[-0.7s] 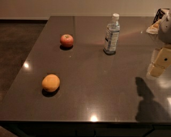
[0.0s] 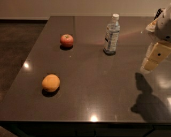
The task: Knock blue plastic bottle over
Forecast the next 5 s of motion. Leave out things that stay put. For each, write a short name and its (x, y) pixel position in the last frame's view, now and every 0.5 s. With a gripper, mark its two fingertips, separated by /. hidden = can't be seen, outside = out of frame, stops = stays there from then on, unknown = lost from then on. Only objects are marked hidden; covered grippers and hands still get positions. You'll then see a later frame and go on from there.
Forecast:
clear plastic bottle with blue label: (112, 36) (112, 36) (112, 36) (112, 36) (112, 36) (112, 36) (112, 35) (113, 35) (114, 36) (116, 37) (114, 41)
robot gripper: (144, 72)/(144, 62) (133, 61)/(134, 53) (122, 49)/(124, 44) (115, 46)/(118, 39) (109, 42)/(112, 35) (105, 39)/(107, 32) (104, 37)/(106, 32) (106, 35)/(108, 31) (108, 37)/(109, 33) (109, 41)/(110, 36) (108, 48)/(110, 41)

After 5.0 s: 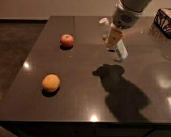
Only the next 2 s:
clear plastic bottle with blue label: (114, 41) (110, 46) (108, 50) (105, 54) (101, 58)
robot gripper: (108, 48)/(110, 41) (105, 53)/(107, 45) (103, 57)/(104, 49) (102, 62)/(103, 52) (102, 71)/(102, 56)

